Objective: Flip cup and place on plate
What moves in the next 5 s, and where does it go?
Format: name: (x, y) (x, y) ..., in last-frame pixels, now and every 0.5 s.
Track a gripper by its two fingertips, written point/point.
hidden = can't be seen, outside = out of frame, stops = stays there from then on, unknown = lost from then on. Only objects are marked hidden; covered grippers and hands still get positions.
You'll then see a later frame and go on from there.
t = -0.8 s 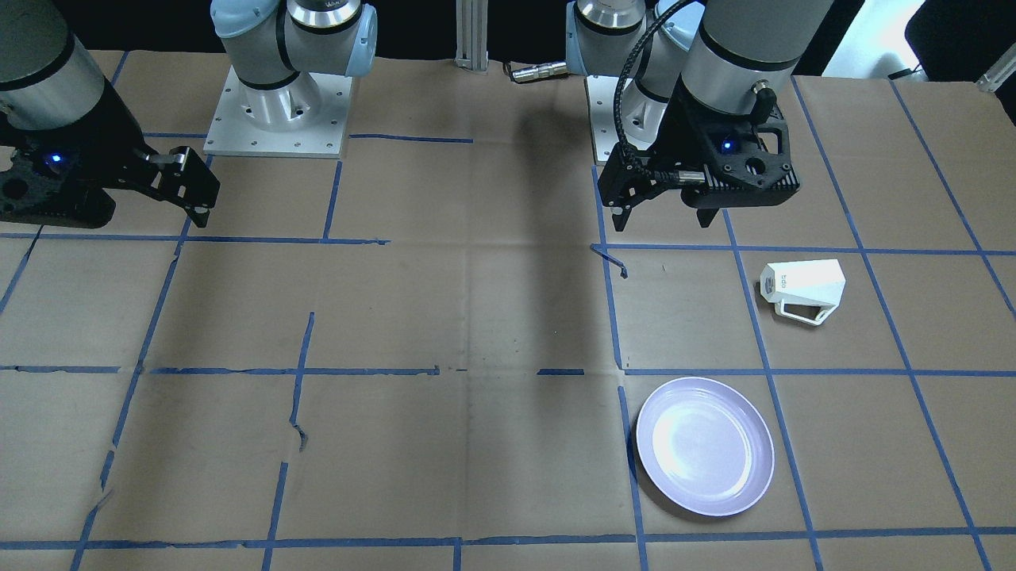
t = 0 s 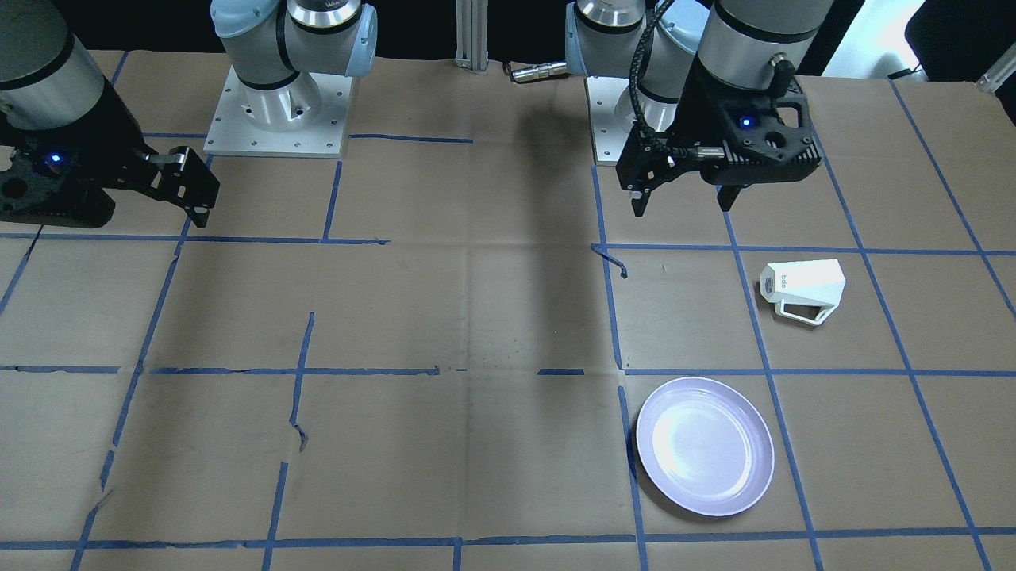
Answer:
white faceted cup with handle: (803, 287) (803, 287) (803, 287) (803, 287) (803, 287) (803, 287) (803, 287) (804, 287) (807, 286) (810, 284) (823, 265)
robot's left gripper: (717, 208)/(640, 213) (830, 196)/(752, 200) (971, 181)/(902, 179) (995, 184)/(938, 174) (927, 230)/(893, 210) (868, 270)/(853, 242) (832, 277)/(827, 247) (819, 278)/(820, 247) (817, 279)/(818, 258) (815, 270)/(816, 267) (826, 248)/(826, 245)

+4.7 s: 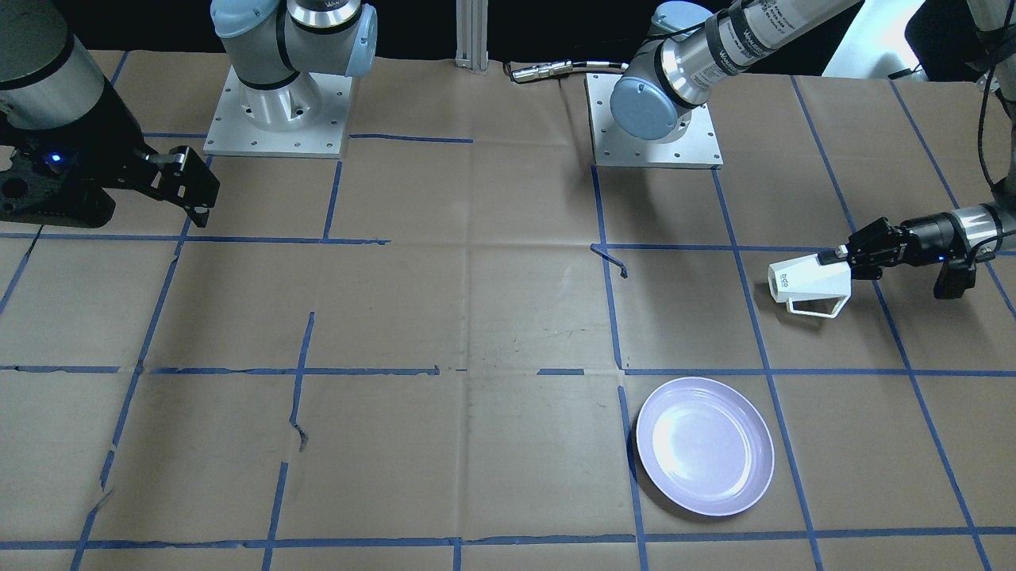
white faceted cup with handle: (811, 284) (835, 247) (860, 211) (838, 224) (809, 300) (781, 367) (755, 426) (732, 447) (716, 441) stops
robot's left gripper: (818, 262)/(819, 259) (840, 231)/(841, 228) (866, 190)/(866, 187) (829, 201)/(825, 199) (777, 267)/(770, 266) (772, 362)/(765, 361) (747, 414)/(740, 413) (704, 433)/(698, 432) (699, 433)/(693, 432) (735, 425)/(684, 417) (765, 344)/(689, 337)

